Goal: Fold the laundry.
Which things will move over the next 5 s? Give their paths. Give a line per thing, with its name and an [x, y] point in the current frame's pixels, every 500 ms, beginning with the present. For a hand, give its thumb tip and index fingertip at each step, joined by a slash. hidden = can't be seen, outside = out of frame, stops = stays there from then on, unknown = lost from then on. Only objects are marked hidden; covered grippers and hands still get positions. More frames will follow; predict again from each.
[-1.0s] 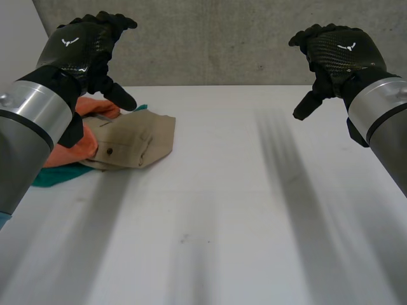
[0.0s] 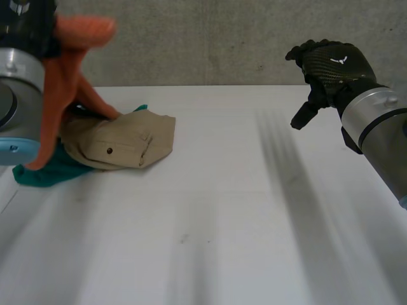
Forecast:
orange towel: [69, 86] [224, 195] [223, 193] [223, 193] [207, 175] [178, 168] [175, 159] [223, 91] [230, 168] [231, 188] [227, 147]
left robot hand: [62, 48]/[69, 29] [214, 192]/[236, 126] [153, 184]/[171, 130] [173, 179]/[186, 152] [151, 72]/[161, 46] [130, 8]/[139, 0] outside [118, 22]/[118, 8] [146, 158]/[162, 107] [191, 181]/[211, 137] [178, 147]/[194, 108]
right robot hand: [296, 125]/[287, 58] [304, 112]/[298, 40] [304, 195]/[275, 141] [305, 223]/[281, 170] [306, 198]/[285, 152] [273, 213]/[253, 168] [248, 192]/[240, 149] [299, 69]/[289, 43] [294, 117]/[278, 97] [280, 128]/[256, 102] [284, 111]/[259, 83]

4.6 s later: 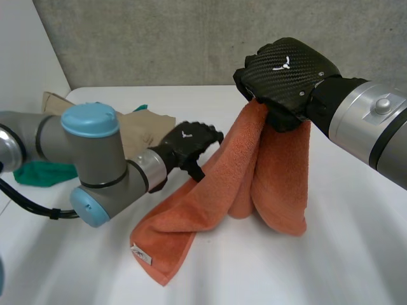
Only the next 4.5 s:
orange towel: [232, 187] [226, 136] [221, 85] [225, 135] [245, 157] [254, 162] [260, 162] [248, 122] [237, 115] [249, 169]
left robot hand: [201, 179]/[221, 139] [172, 139]/[187, 100] [144, 99]/[154, 62] [148, 141]/[161, 108] [153, 148]/[167, 114] [150, 152]/[163, 118] [144, 156]/[158, 120] [151, 114]/[159, 81] [148, 119]/[154, 84] [153, 173]/[165, 143]
right robot hand: [277, 126]/[252, 99] [285, 108]/[261, 79] [293, 90]/[270, 60] [304, 174]/[285, 143] [309, 225]/[302, 181] [324, 202]/[311, 163] [340, 159]/[318, 131] [337, 104]/[313, 81] [330, 119]/[302, 89] [322, 182]/[295, 147]

